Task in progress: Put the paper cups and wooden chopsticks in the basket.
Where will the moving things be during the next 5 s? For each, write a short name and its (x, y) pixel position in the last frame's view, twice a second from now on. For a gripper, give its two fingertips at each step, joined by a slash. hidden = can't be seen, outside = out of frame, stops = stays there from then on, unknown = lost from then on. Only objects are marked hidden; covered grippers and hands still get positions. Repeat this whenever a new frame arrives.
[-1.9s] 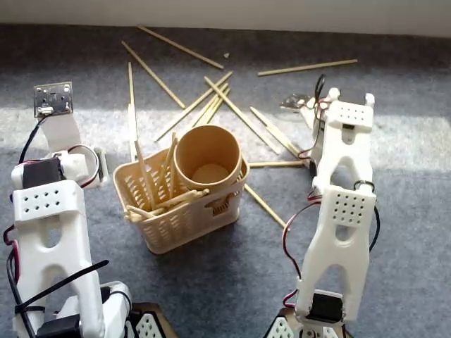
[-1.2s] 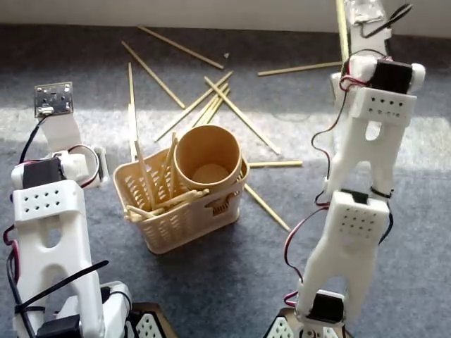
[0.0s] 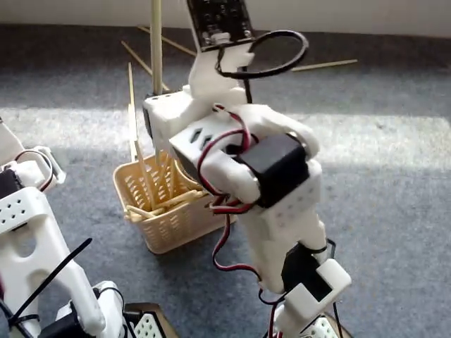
beige plastic basket: (181, 199) (181, 199) (181, 199) (181, 199) (181, 199) (181, 199) (191, 197) (195, 196) (179, 205) stops
stack of paper cups: (208, 163) (208, 163) (208, 163) (208, 163) (208, 163) (209, 164) (222, 160) (228, 158) (206, 165) (202, 167) (202, 167)
wooden chopstick: (156, 46) (149, 70) (216, 60) (244, 76) (147, 106) (142, 115) (142, 145) (142, 172) (145, 184) stops
wooden chopstick: (157, 81) (152, 102) (209, 92) (228, 113) (149, 137) (147, 144) (153, 169) (155, 189) (139, 191) stops
left gripper: (25, 170)/(56, 159) (25, 170)/(56, 159) (30, 168)/(62, 157) (32, 166)/(66, 156) (34, 165)/(75, 152) (34, 165)/(75, 152) (34, 165)/(75, 152) (33, 161)/(76, 149) (26, 144)/(76, 134) (12, 130)/(59, 118) (31, 124)/(76, 114)
right gripper: (151, 96)/(163, 94) (147, 107)/(159, 104) (200, 111)/(218, 108) (209, 147)/(226, 144) (146, 165)/(159, 160) (144, 163)/(157, 156) (157, 166)/(169, 161) (188, 166)/(199, 163) (292, 154)/(300, 152) (329, 154)/(336, 153) (326, 163)/(334, 162)

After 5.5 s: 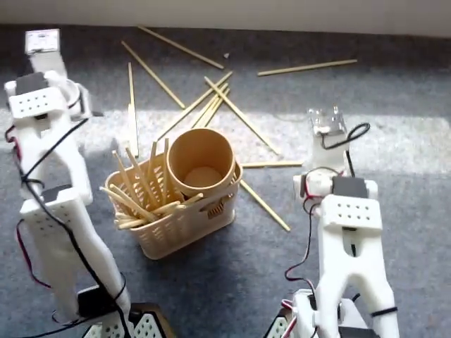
beige plastic basket: (176, 206) (175, 208) (173, 209) (171, 208) (179, 207) (179, 207) (179, 207) (178, 207) (175, 201) (167, 186) (85, 160)
stack of paper cups: (202, 167) (199, 170) (196, 174) (192, 170) (205, 169) (205, 169) (205, 169) (204, 170) (201, 166) (196, 154) (97, 105)
wooden chopstick: (146, 187) (146, 187) (143, 189) (140, 187) (152, 186) (157, 185) (157, 185) (157, 186) (153, 186) (144, 183) (68, 137)
wooden chopstick: (135, 192) (141, 192) (138, 194) (135, 192) (144, 190) (149, 189) (149, 189) (148, 189) (145, 188) (137, 185) (63, 140)
left gripper: (60, 121)/(103, 114) (105, 102)/(149, 100) (102, 108)/(145, 105) (82, 94)/(129, 88) (51, 56)/(109, 48) (34, 85)/(104, 81) (67, 168)/(136, 173) (99, 190)/(153, 200) (117, 191)/(152, 198) (118, 184)/(133, 189) (44, 161)/(56, 162)
right gripper: (319, 173)/(326, 173) (311, 210)/(319, 209) (297, 211)/(305, 209) (296, 215)/(304, 213) (296, 219)/(304, 217) stops

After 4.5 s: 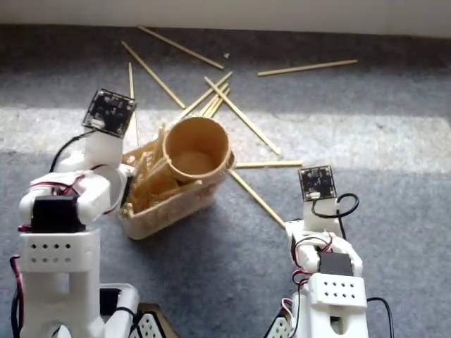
beige plastic basket: (167, 186) (85, 160) (39, 141) (51, 129) (64, 132) (75, 134) stops
stack of paper cups: (196, 154) (97, 105) (33, 86) (36, 80) (56, 80) (73, 80) stops
wooden chopstick: (144, 183) (68, 137) (16, 134) (27, 122) (44, 119) (58, 116) stops
wooden chopstick: (137, 185) (63, 140) (11, 137) (23, 125) (40, 122) (54, 120) stops
wooden chopstick: (133, 109) (133, 109) (133, 109) (133, 109) (138, 109) (142, 108) stops
left gripper: (118, 184)/(133, 189) (44, 161)/(56, 162) (0, 146)/(9, 146) (16, 132)/(28, 131) (11, 133)/(37, 125) (18, 134)/(55, 122) (75, 133)/(111, 132) (131, 133)/(168, 141) (175, 132)/(212, 150) (170, 131)/(208, 151) (164, 131)/(204, 152)
right gripper: (296, 220)/(304, 218) (296, 220)/(304, 218) (295, 220)/(303, 218) (294, 220)/(302, 218) (294, 220)/(302, 218) (296, 220)/(304, 218) (306, 220)/(314, 219) (317, 220)/(324, 219) (324, 220)/(332, 219) (321, 221)/(329, 220) (318, 221)/(325, 220)

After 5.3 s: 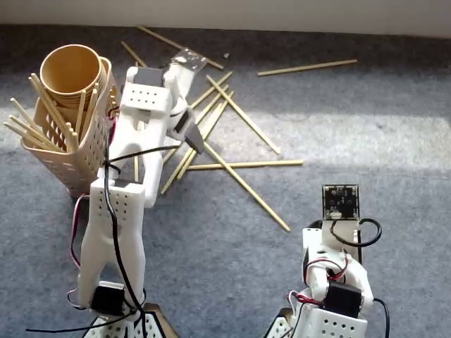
wooden chopstick: (194, 106) (194, 106) (207, 113) stops
wooden chopstick: (243, 115) (243, 115) (247, 114) (248, 113) (248, 113) (247, 115) (248, 115) (250, 114) (256, 112) stops
wooden chopstick: (195, 125) (195, 125) (202, 129) (205, 131) (206, 131) (202, 130) (203, 129) (204, 130) (199, 124) hidden hidden
wooden chopstick: (192, 149) (193, 150) (220, 164) (227, 168) (224, 167) (205, 160) (198, 159) (198, 159) (190, 150) hidden hidden
wooden chopstick: (206, 134) (207, 136) (228, 143) (233, 145) (230, 144) (217, 137) (210, 140) (210, 141) (205, 133) (190, 129) (208, 126)
wooden chopstick: (247, 188) (247, 188) (255, 184) (256, 183) (251, 180) (229, 165) (224, 172) (215, 174) (198, 162) hidden hidden
left gripper: (161, 130)/(202, 153) (163, 127)/(200, 145) (185, 136)/(221, 158) (200, 144)/(239, 169) (206, 148)/(247, 173) (187, 136)/(224, 157) (191, 141)/(222, 157) (200, 144)/(215, 152) (195, 136)/(204, 140) (164, 75)/(174, 79) (83, 4)/(97, 6)

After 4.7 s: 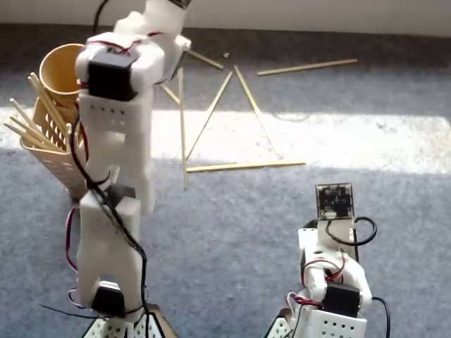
wooden chopstick: hidden hidden hidden hidden (35, 37) (44, 47) (35, 47) (33, 47) (38, 49) (46, 62) (45, 79)
wooden chopstick: hidden hidden hidden hidden (38, 61) (48, 69) (39, 68) (37, 68) (41, 69) (49, 76) (55, 102)
wooden chopstick: (183, 128) (220, 127) (238, 127) stops
wooden chopstick: hidden hidden hidden hidden (44, 40) (53, 45) (39, 41) (35, 40) (41, 43) (52, 54) (57, 80)
left gripper: (149, 46)/(161, 49) (60, 2)/(74, 3) (26, 9)/(40, 9) (28, 32)/(42, 31) (32, 53)/(46, 51) (42, 62)/(55, 60) (30, 44)/(44, 42) (26, 36)/(40, 35) (30, 40)/(45, 39) (40, 57)/(54, 57) (26, 56)/(61, 54)

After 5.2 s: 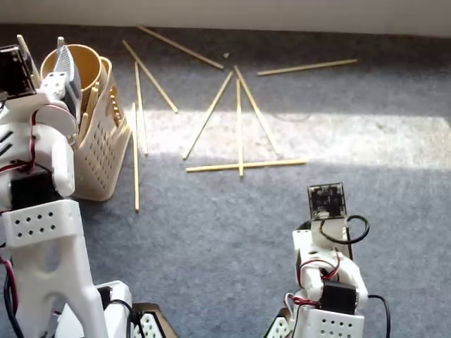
beige plastic basket: (75, 134) (75, 134) (75, 134) (75, 134) (75, 134) (68, 132) (67, 130) (71, 130) stops
stack of paper cups: (73, 80) (73, 80) (73, 80) (73, 80) (72, 80) (63, 78) (60, 76) (65, 77) (68, 77) (68, 77) hidden
wooden chopstick: hidden (58, 116) (58, 116) (58, 116) (57, 116) (48, 115) (46, 114) (51, 114) (54, 114) (54, 114) hidden
wooden chopstick: hidden (54, 120) (54, 120) (54, 120) (53, 120) (44, 118) (42, 118) (47, 118) (51, 118) (51, 118) hidden
wooden chopstick: (41, 87) (41, 87) (42, 87) (42, 87) (41, 87) (31, 86) (28, 85) (33, 85) (37, 84) (37, 84) hidden
wooden chopstick: (56, 117) (51, 123) (49, 125) (49, 125) (48, 125) (39, 124) (37, 124) (43, 123) (46, 123) (46, 123) hidden
wooden chopstick: (57, 94) (57, 94) (57, 94) (57, 94) (57, 94) (46, 91) (45, 90) (54, 91) (60, 92) (60, 92) hidden
wooden chopstick: (142, 108) (142, 108) (142, 108) (142, 108) (142, 108) (142, 108) (147, 106) (157, 102) (159, 80) (151, 32) hidden
wooden chopstick: (135, 156) (135, 156) (135, 156) (135, 156) (135, 156) (135, 156) (141, 153) (152, 148) (154, 126) (143, 81) hidden
wooden chopstick: (150, 76) (150, 76) (150, 76) (150, 76) (150, 76) (150, 76) (153, 76) (157, 75) stops
left gripper: (14, 51)/(63, 45) (4, 64)/(23, 56) (69, 110)/(89, 112) (156, 161)/(194, 175) (133, 155)/(173, 160) (121, 153)/(162, 156) (128, 147)/(160, 149) (144, 140)/(162, 141) (150, 115)/(159, 117) (141, 65)/(151, 67) (90, 8)/(103, 8)
right gripper: (304, 223)/(312, 221) (304, 223)/(312, 221) (302, 224)/(310, 221) (299, 224)/(307, 222) (299, 224)/(307, 222) (299, 224)/(307, 222) (298, 224)/(306, 222) stops

